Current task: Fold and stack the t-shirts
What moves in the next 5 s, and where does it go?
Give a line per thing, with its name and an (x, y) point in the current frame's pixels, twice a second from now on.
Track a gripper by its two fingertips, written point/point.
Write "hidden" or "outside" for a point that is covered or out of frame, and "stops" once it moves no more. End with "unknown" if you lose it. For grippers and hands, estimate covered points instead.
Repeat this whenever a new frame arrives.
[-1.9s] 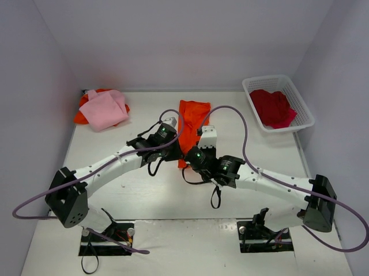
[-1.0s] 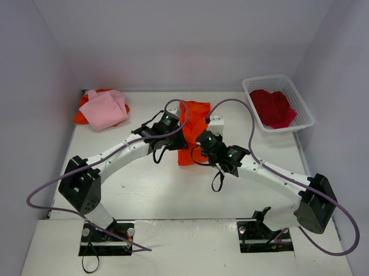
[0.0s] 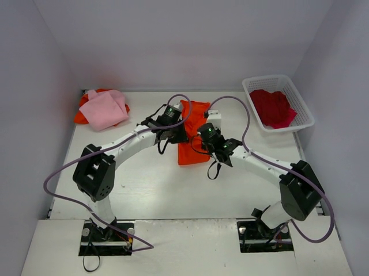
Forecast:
robot's left gripper: (187, 142)/(188, 141) (187, 137)/(188, 137) (189, 137)/(190, 137) (187, 135)/(188, 135) (175, 134)/(192, 131) (167, 135)/(185, 134) (167, 153)/(186, 152) (156, 155)/(175, 152) (131, 152)/(149, 144) (127, 152)/(145, 144) (126, 153)/(143, 145)
robot's right gripper: (207, 139)/(208, 139) (207, 133)/(208, 133) (207, 132)/(208, 132) (205, 131)/(206, 131) (197, 131)/(218, 130) (190, 138)/(212, 135) (195, 148)/(217, 144) (189, 159)/(207, 149) (190, 169)/(206, 157) (191, 172)/(204, 159) (190, 169)/(202, 156)

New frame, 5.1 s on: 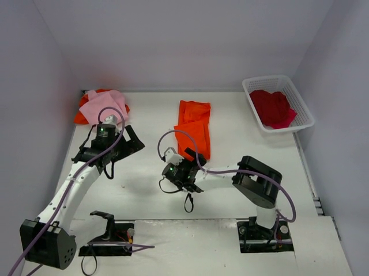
orange t-shirt: (193, 132) (193, 131) (194, 131) (194, 129) (194, 128) (195, 129) (196, 131) (192, 134) (191, 139) (189, 140) (188, 136)
robot's right gripper: (189, 167)/(201, 154) (189, 164)/(201, 152) (192, 161)/(204, 149) (193, 158)/(204, 148) (195, 157)/(201, 150) (198, 156)/(198, 155) (199, 156)/(199, 155) (197, 153)/(198, 152) (197, 156)/(198, 155) (194, 143)/(195, 143) (195, 137)/(196, 136)

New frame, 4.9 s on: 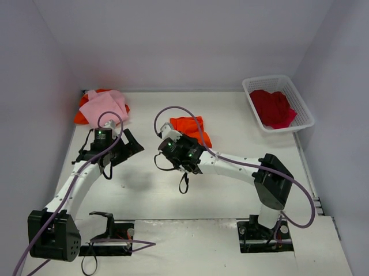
orange t-shirt: (189, 137) (186, 132) (183, 126) (182, 129) (180, 138) (174, 156) (172, 161) (171, 158) (168, 153) (161, 149) (157, 145)
robot's right gripper: (195, 139)/(196, 138) (190, 135)/(191, 134) (186, 129)/(186, 128) (185, 126)/(185, 125) (183, 142)/(184, 141) (181, 174)/(182, 173) (179, 173)/(180, 172) (174, 158)/(175, 157) (173, 146)/(174, 145) (166, 149)/(167, 148) (166, 143)/(166, 142)

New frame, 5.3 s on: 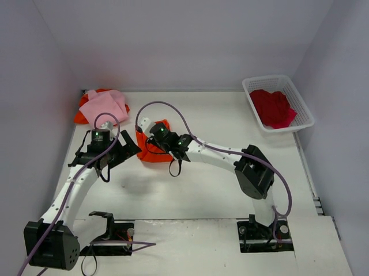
orange t-shirt: (155, 143) (155, 140) (159, 145) (171, 169) (174, 176) (178, 174) (179, 167) (178, 166) stops
robot's left gripper: (124, 160)/(140, 150) (123, 159)/(140, 150) (123, 159)/(139, 149) (128, 155)/(143, 145) (150, 165)/(165, 156) (154, 174)/(169, 164) (152, 183)/(167, 174) (152, 181)/(167, 172) (156, 172)/(172, 163) (160, 170)/(177, 164) (165, 184)/(183, 180)
robot's right gripper: (161, 139)/(162, 137) (162, 135)/(163, 134) (181, 152)/(182, 151) (192, 174)/(193, 172) (195, 175)/(196, 173) (196, 168)/(197, 167) (203, 152)/(204, 151) (199, 152)/(200, 151) (198, 159)/(199, 157) stops

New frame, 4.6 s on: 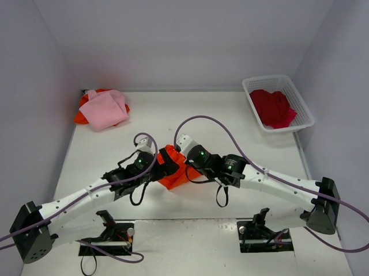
robot's left gripper: (161, 171)/(177, 165) (166, 184)/(184, 180) (175, 186)/(193, 185) (176, 188)/(194, 188) (164, 183)/(183, 182) (173, 190)/(191, 196) (176, 190)/(194, 197) (176, 189)/(192, 195) (179, 191)/(189, 195) (182, 194)/(184, 195) (169, 190)/(184, 194)

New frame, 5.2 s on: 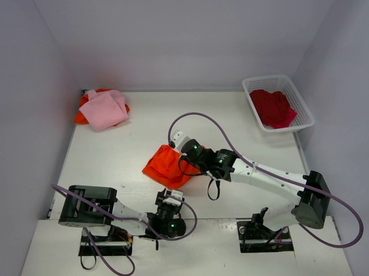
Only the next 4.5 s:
orange t-shirt: (173, 166) (173, 166) (173, 166) (175, 169) (176, 173) (174, 177) (168, 182) (166, 188) (167, 189) (169, 187)
robot's left gripper: (167, 188)/(178, 191) (177, 187)/(185, 190) (181, 182)/(184, 183) (189, 185)/(191, 186) (196, 189)/(197, 190) stops
robot's right gripper: (195, 154)/(196, 153) (195, 154)/(196, 153) (196, 153)/(197, 152) (196, 153)/(197, 152) (192, 155)/(193, 154) (178, 164)/(179, 162) (170, 176)/(171, 174) (164, 193)/(165, 192) (160, 201)/(162, 197) (156, 207)/(166, 186)

